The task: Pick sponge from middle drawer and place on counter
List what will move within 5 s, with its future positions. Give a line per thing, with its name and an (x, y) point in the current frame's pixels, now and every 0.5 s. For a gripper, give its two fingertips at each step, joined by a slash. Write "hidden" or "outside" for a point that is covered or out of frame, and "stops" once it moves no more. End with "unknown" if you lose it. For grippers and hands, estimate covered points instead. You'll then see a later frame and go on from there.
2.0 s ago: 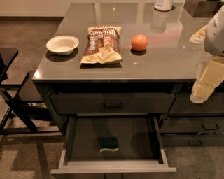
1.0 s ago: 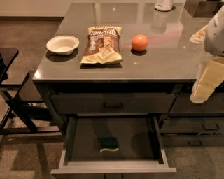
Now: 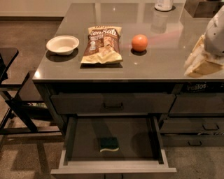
robot gripper: (188, 74)/(186, 66) (190, 79)/(188, 61) (197, 101)/(192, 40) (180, 119)/(179, 60) (160, 138)/(160, 85) (154, 142)/(155, 91) (138, 154)/(141, 108) (131, 157)/(134, 114) (129, 158)/(134, 116) (122, 157)/(127, 121) (118, 156)/(124, 123)

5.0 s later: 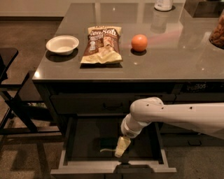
robot gripper: (118, 156)/(124, 123) (113, 158)/(120, 125) (110, 160)/(116, 127) (106, 163)/(113, 130) (105, 163)/(112, 131) (106, 160)/(111, 130) (105, 159)/(111, 130) (105, 154)/(108, 134) (105, 151)/(106, 137) stops

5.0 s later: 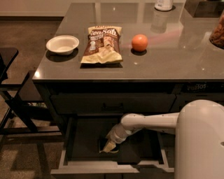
green and yellow sponge: (109, 146) (116, 145) (122, 143) (129, 142) (135, 139) (144, 135) (159, 127) (168, 117) (174, 107) (178, 98) (180, 89)
robot gripper: (105, 151)/(106, 139) (111, 150)/(112, 139) (116, 149)/(118, 139) (122, 147)/(124, 138) (128, 145)/(130, 136) (136, 140)/(138, 131) (151, 132)/(153, 124) (159, 122)/(161, 114) (164, 112)/(166, 104) (167, 103)/(169, 95) (169, 95)/(170, 87)

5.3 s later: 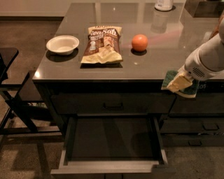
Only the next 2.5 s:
green and yellow sponge: (181, 84) (175, 67) (171, 55) (164, 56) (161, 59) (159, 62)
robot gripper: (169, 89)/(171, 82) (165, 71)/(166, 65) (161, 59)/(163, 53) (155, 60)/(157, 54) (152, 62)/(154, 56) (151, 65)/(152, 59)

